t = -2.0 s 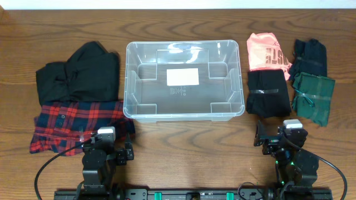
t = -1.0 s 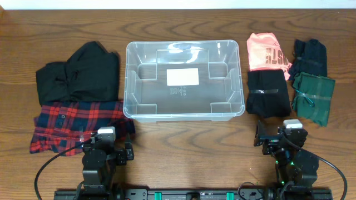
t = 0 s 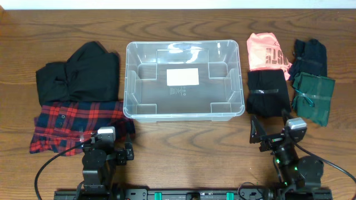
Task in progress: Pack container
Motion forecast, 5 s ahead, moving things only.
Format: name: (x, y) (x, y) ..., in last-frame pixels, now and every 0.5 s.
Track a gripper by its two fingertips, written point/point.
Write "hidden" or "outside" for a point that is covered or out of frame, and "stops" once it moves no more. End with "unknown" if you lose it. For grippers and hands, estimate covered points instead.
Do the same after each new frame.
small black taped clothing bundle: (268, 93) (268, 93) (268, 93) (268, 93) (266, 93) (221, 79) (176, 65) (157, 82) (159, 87) stops
robot's right gripper: (253, 115)/(281, 111) (269, 92)/(301, 95) (280, 69)/(305, 78) (272, 83)/(292, 91) (272, 89)/(273, 89) (267, 47)/(268, 47) (181, 61)/(182, 62) (162, 76)/(163, 77) (169, 72)/(181, 77) (280, 46)/(302, 63) (327, 88)/(342, 109)

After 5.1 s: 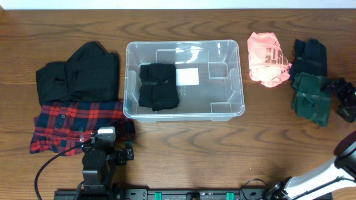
green taped clothing bundle: (313, 98) (308, 94) (301, 68) (218, 63) (187, 73) (189, 83) (194, 87) stops
navy taped clothing bundle: (308, 66) (308, 66) (308, 66) (308, 66) (308, 66) (308, 66) (308, 66) (308, 66) (308, 65) (306, 64) (307, 77)
robot's right gripper: (322, 90)/(336, 111) (313, 99)/(316, 103) (304, 69)/(306, 70) (209, 59)/(210, 60) (190, 74)/(191, 75) (195, 83)/(202, 86) (242, 51)/(264, 57) (329, 66)/(342, 85) (318, 74)/(327, 90) (308, 78)/(308, 79) (314, 71)/(315, 72)

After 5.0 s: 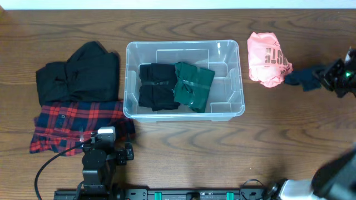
navy taped clothing bundle: (307, 77) (241, 62) (209, 71) (208, 79) (210, 84) stops
pink printed shirt: (268, 59) (268, 59) (268, 59) (268, 59) (268, 59) (268, 59) (265, 59) (263, 66) (242, 62) (200, 53) (152, 66)
robot's right gripper: (314, 71)/(315, 72) (236, 65)/(237, 65) (210, 70)/(210, 70) (210, 83)/(218, 85) (255, 60)/(278, 68) (290, 58)/(303, 72) (280, 56)/(289, 66) (270, 73)/(271, 73) (287, 49)/(287, 49) (190, 52)/(190, 52) (153, 69)/(153, 69)

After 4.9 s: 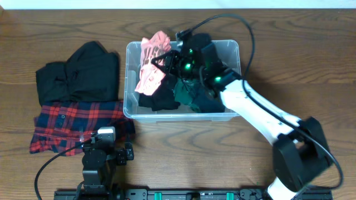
pink printed shirt: (152, 63) (152, 81) (154, 80) (157, 80) (159, 79) stops
robot's left gripper: (100, 136)/(128, 134) (100, 136)/(128, 134) (100, 136)/(128, 134) (100, 136)/(128, 134) (100, 136)/(128, 134) (104, 126)/(132, 126) (110, 127)/(135, 124) (78, 104)/(111, 94) (33, 140)/(51, 111) (35, 155)/(39, 126) (52, 150)/(58, 125)
robot's right gripper: (154, 62)/(154, 62) (158, 100)/(163, 101) (175, 61)/(184, 62) (160, 85)/(163, 85) (160, 75)/(173, 74) (289, 37)/(310, 53) (310, 49)/(329, 70) stops

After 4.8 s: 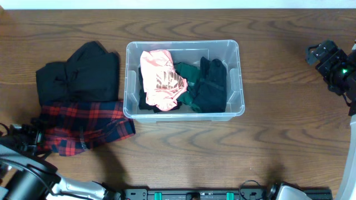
red and navy plaid shirt: (82, 126) (85, 126) (78, 107) (80, 81) (125, 50) (153, 62) (181, 74) (184, 77) (181, 79) stops
robot's left gripper: (49, 150)/(54, 124) (57, 140)/(60, 128) (57, 124)/(57, 122) (63, 84)/(63, 83) (122, 56)/(123, 54) (177, 55)/(178, 53) (169, 74)/(173, 67) (138, 78)/(152, 63) (152, 82)/(158, 80) (125, 62)/(152, 54) (40, 98)/(57, 73)

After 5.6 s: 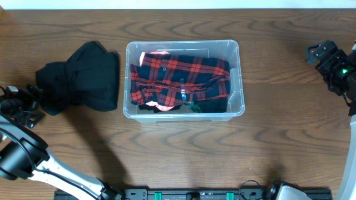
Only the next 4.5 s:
large black folded garment: (80, 78) (80, 78) (86, 78) (94, 56) (141, 45) (183, 56) (198, 67) (193, 73) (191, 75) (188, 79)
robot's left gripper: (41, 114)/(48, 91) (54, 103)/(60, 88) (62, 97)/(63, 96) (42, 64)/(43, 63) (130, 33)/(131, 33) (201, 38)/(203, 38) (191, 64)/(192, 64) (166, 79)/(185, 78) (159, 46)/(175, 48) (168, 83)/(179, 85)

